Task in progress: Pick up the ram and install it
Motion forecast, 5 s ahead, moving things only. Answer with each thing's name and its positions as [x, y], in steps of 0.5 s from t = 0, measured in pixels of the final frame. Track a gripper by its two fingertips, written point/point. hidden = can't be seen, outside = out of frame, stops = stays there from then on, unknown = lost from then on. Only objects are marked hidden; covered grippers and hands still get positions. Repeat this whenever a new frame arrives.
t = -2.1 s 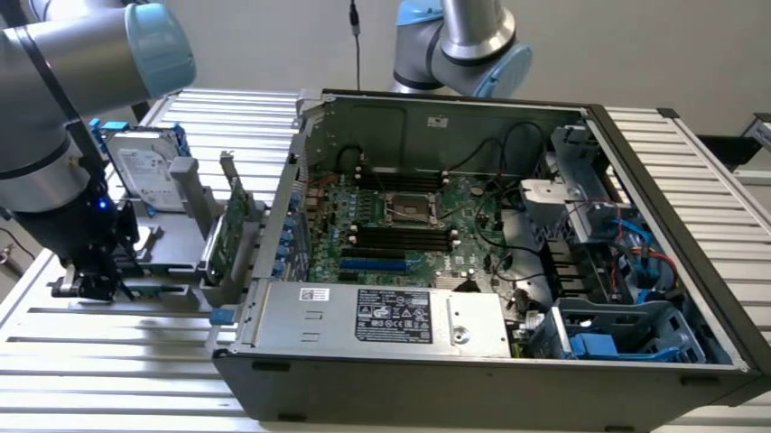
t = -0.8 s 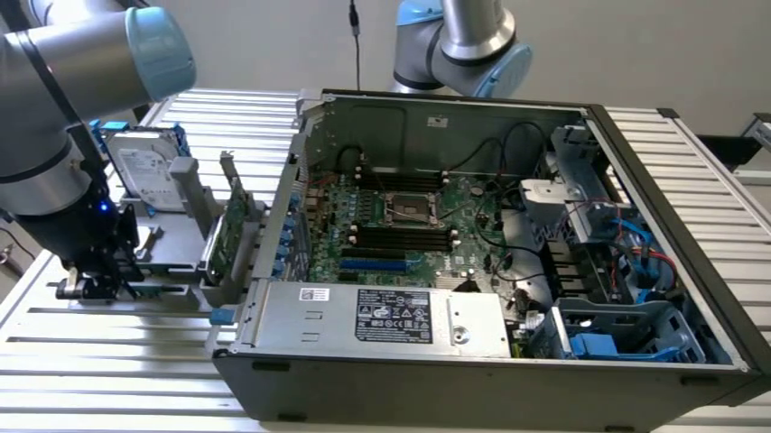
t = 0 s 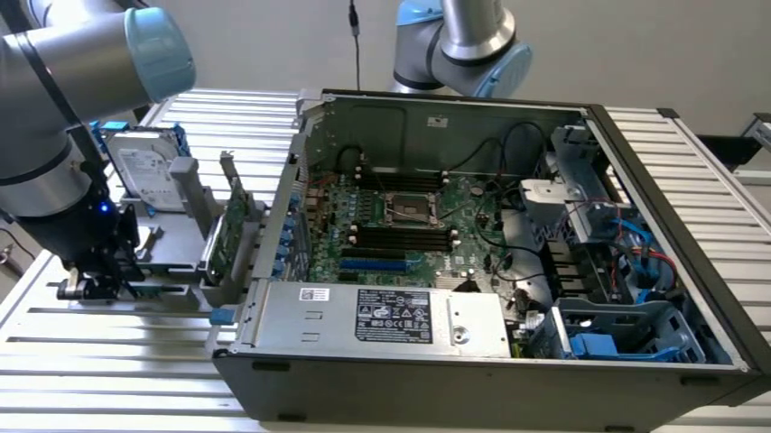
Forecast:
green RAM stick: [131, 289] [131, 288] [131, 288] [131, 288] [131, 288] [131, 287] [131, 287] [130, 286] [128, 283] [126, 280] [123, 273]
gripper: [134, 284]/[127, 300] [134, 285]/[127, 300] [132, 288]/[128, 297] [131, 289]/[128, 295] [130, 291]/[129, 294] [130, 291]/[128, 294] [129, 291]/[128, 293] [130, 291]/[128, 293] [129, 289]/[127, 292] [127, 285]/[125, 288] [124, 279]/[122, 282]

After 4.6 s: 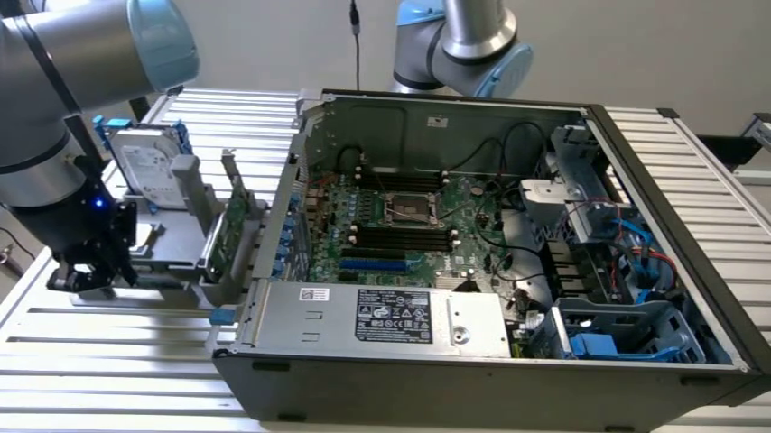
green RAM stick: [125, 279] [123, 272] [120, 264] [120, 255] [120, 244] [127, 231] [138, 218] [150, 205] [161, 191] [174, 180] [196, 176]
gripper: [126, 284]/[125, 287] [123, 278]/[122, 280] [120, 269]/[118, 271] [117, 258]/[115, 260] [118, 245]/[117, 248] [125, 232]/[123, 234] [138, 218]/[136, 220] [147, 201]/[145, 204] [155, 185]/[154, 187] [172, 174]/[171, 177] [195, 171]/[194, 174]

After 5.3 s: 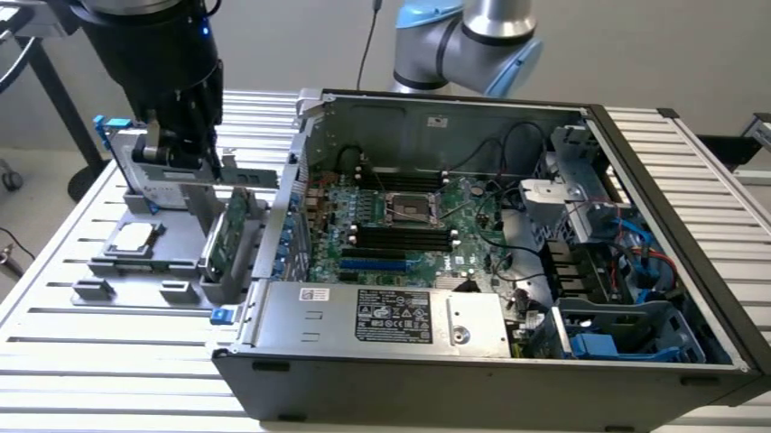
green RAM stick: [210, 174] [236, 172] [261, 169] [284, 167] [303, 166] [325, 166] [348, 166] [377, 168] [385, 165] [390, 161] [396, 156]
gripper: [209, 170]/[208, 173] [233, 168]/[232, 171] [256, 166]/[255, 169] [279, 164]/[278, 167] [302, 163]/[301, 165] [324, 161]/[323, 164] [346, 162]/[346, 165] [376, 165]/[375, 167] [384, 163]/[384, 166] [389, 160]/[389, 162] [394, 154]/[393, 156]

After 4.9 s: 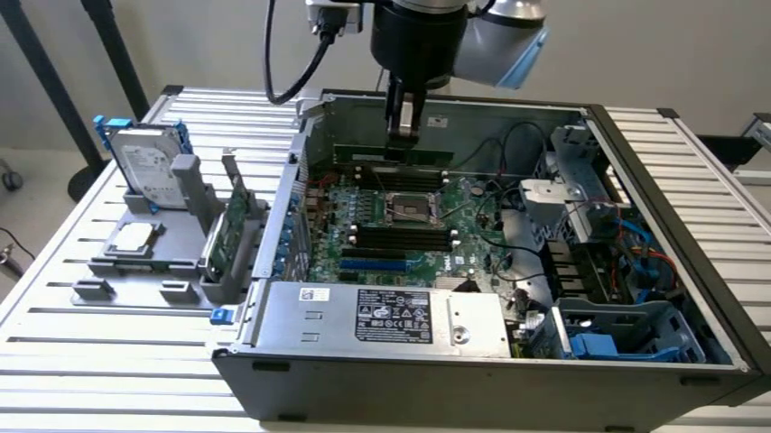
green RAM stick: [394, 156] [402, 154] [408, 157] [410, 160] [411, 165] [411, 167] [411, 170] [411, 172] stops
gripper: [393, 155]/[393, 158] [400, 152]/[400, 154] [410, 152]/[410, 154] [410, 158]/[410, 160] [411, 163]/[410, 165] [411, 168]/[410, 170] [412, 173]/[411, 175] stops

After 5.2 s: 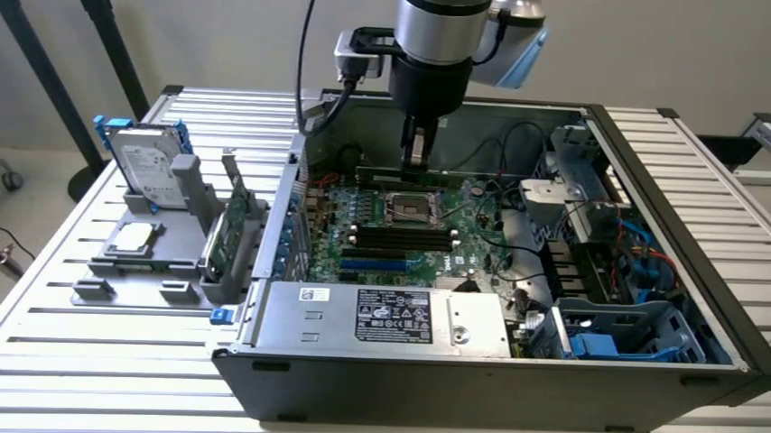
green RAM stick: [408, 178] [408, 183] [408, 189] [408, 195] [409, 198] [410, 201] [410, 205] [411, 208] [410, 212] [409, 216] [408, 220]
gripper: [410, 177]/[410, 179] [410, 182]/[410, 184] [409, 187]/[409, 189] [408, 193]/[408, 195] [411, 199]/[411, 201] [413, 204]/[413, 206] [412, 207]/[412, 209] [411, 209]/[411, 211] [411, 212]/[410, 214] [410, 216]/[410, 218] [409, 220]/[409, 222]

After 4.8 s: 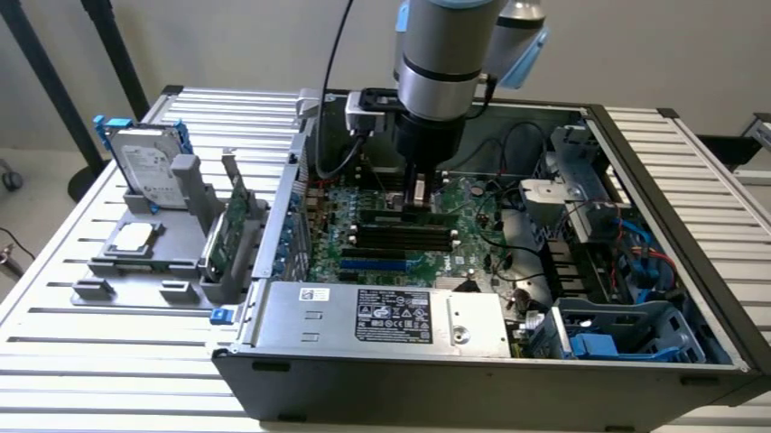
gripper: [410, 219]/[410, 221] [409, 222]/[409, 224] [408, 226]/[408, 228] [408, 227]/[408, 229] [408, 228]/[408, 230] [407, 230]/[407, 232] stops

